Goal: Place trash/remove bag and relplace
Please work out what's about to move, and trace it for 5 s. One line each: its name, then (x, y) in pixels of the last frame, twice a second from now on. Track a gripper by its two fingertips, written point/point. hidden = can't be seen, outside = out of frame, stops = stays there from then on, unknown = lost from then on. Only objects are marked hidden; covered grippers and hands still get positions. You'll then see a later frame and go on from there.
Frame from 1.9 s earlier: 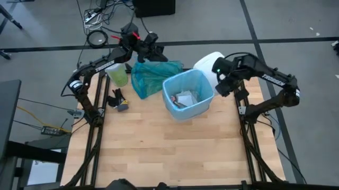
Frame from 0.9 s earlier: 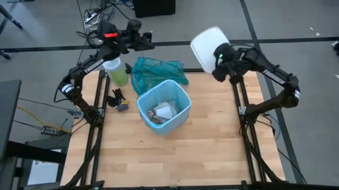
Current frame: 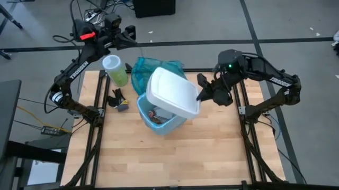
white bin lid: (173, 93) (170, 93) (168, 96) (166, 98) (166, 98) (166, 98) (165, 99) (165, 100) (165, 103) (166, 106) (163, 107)
robot's left gripper: (137, 45)/(137, 45) (140, 46)/(140, 47) (132, 55)/(132, 55) (134, 59)/(134, 59) (139, 61)/(138, 61) (143, 67)/(143, 67) (145, 70)/(145, 70) (148, 74)/(147, 74) (146, 78)/(146, 78) (141, 82)/(141, 82) (139, 83)/(139, 83)
robot's right gripper: (197, 96)/(196, 96) (193, 96)/(192, 95) (189, 88)/(188, 87) (185, 85)/(185, 84) (188, 85)/(187, 85) (188, 86)/(188, 86) (186, 86)/(185, 86) (184, 87)/(183, 87) (184, 89)/(183, 89) (184, 91)/(183, 91) (182, 90)/(180, 90)

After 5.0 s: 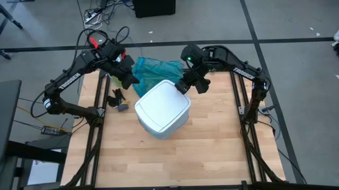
robot's left gripper: (139, 83)/(139, 83) (139, 83)/(139, 83) (146, 73)/(146, 73) (153, 74)/(153, 74) (158, 89)/(158, 89) (160, 93)/(160, 93) (157, 79)/(157, 79) (125, 62)/(125, 62) (121, 78)/(121, 78) (121, 87)/(121, 87) (122, 92)/(122, 92)
robot's right gripper: (182, 90)/(180, 90) (178, 87)/(176, 86) (174, 58)/(173, 56) (211, 21)/(211, 21) (217, 24)/(217, 24) (216, 24)/(216, 24) (216, 24)/(216, 24) (218, 35)/(218, 34) (201, 64)/(201, 61) (180, 78)/(181, 72) (174, 75)/(177, 71)

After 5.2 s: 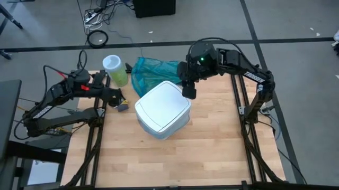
robot's left gripper: (122, 92)/(122, 92) (122, 93)/(122, 93) (122, 92)/(122, 92) (123, 90)/(123, 90) (123, 89)/(123, 89) (123, 88)/(123, 88) (123, 88)/(123, 88) (124, 87)/(124, 87) (123, 86)/(123, 86) (123, 85)/(123, 85) (125, 83)/(125, 83)
robot's right gripper: (174, 78)/(177, 74) (172, 83)/(175, 79) (174, 85)/(177, 81) (173, 86)/(176, 82) (172, 87)/(174, 85) (173, 88)/(174, 87) (171, 88)/(174, 85) (169, 86)/(170, 81) (181, 94)/(178, 88) (177, 86)/(174, 81) (176, 74)/(177, 69)

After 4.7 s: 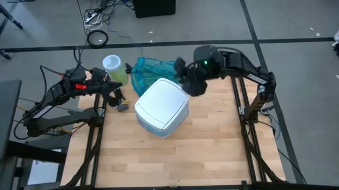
robot's left gripper: (123, 84)/(123, 85) (126, 82)/(126, 82) (128, 84)/(128, 84) (128, 83)/(128, 83) (128, 81)/(128, 81) (128, 80)/(128, 80) (128, 79)/(128, 79) (128, 79)/(128, 79) (128, 75)/(128, 75) (128, 72)/(128, 72) (130, 70)/(130, 70)
robot's right gripper: (177, 78)/(175, 72) (175, 77)/(177, 73) (169, 79)/(171, 75) (172, 82)/(175, 78) (171, 86)/(173, 83) (172, 87)/(172, 87) (169, 85)/(171, 83) (170, 83)/(174, 80) (173, 86)/(178, 84) (174, 87)/(178, 86) (177, 86)/(177, 86)

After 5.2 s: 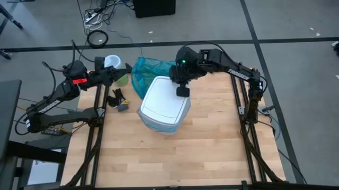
white bin lid: (164, 100) (164, 100) (165, 99) (166, 100) (176, 104) (176, 105) (177, 103) (180, 99) (181, 92) (182, 86) (183, 83)
trash bin with blue liner: (164, 106) (164, 106) (165, 106) (166, 106) (173, 111) (172, 112) (174, 110) (177, 104) (179, 97) (180, 91) (181, 88)
robot's left gripper: (130, 70)/(130, 70) (131, 70)/(131, 70) (131, 69)/(131, 69) (131, 69)/(131, 69) (131, 69)/(131, 69) (130, 68)/(130, 68) (130, 68)/(130, 68) (133, 67)/(133, 67) (149, 77)/(149, 77) (156, 90)/(156, 90) (161, 91)/(161, 91)
robot's right gripper: (178, 85)/(178, 85) (174, 85)/(178, 83) (178, 85)/(183, 84) (183, 88)/(187, 87) (185, 87)/(186, 87) (182, 85)/(183, 85) (182, 79)/(182, 79) (181, 78)/(182, 78) (182, 72)/(183, 71) (187, 61)/(187, 61) (187, 59)/(187, 59)

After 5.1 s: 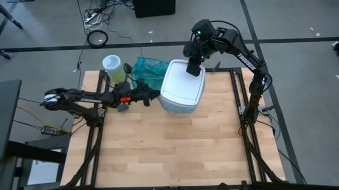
white bin lid: (183, 82) (184, 77) (186, 72) (187, 72) (188, 72) (188, 72) (188, 72) (188, 72) (186, 72) (185, 70) (184, 69)
trash bin with blue liner: (182, 88) (183, 83) (184, 80) (186, 82) (186, 83) (186, 83) (186, 83) (186, 83) (185, 83) stops
robot's left gripper: (163, 92)/(163, 92) (167, 96)/(167, 96) (165, 97)/(165, 97) (172, 91)/(172, 91) (175, 73)/(175, 76) (177, 81)/(176, 86) (177, 83)/(175, 87) (180, 81)/(179, 85) (179, 87)/(177, 92) (179, 81)/(177, 85) (178, 77)/(176, 81)
robot's right gripper: (186, 59)/(186, 59) (181, 54)/(181, 54) (190, 50)/(191, 50) (189, 55)/(189, 55) (187, 54)/(188, 54) (187, 53)/(187, 53) (186, 52)/(187, 52) (187, 52)/(187, 52) (185, 53)/(186, 53) stops

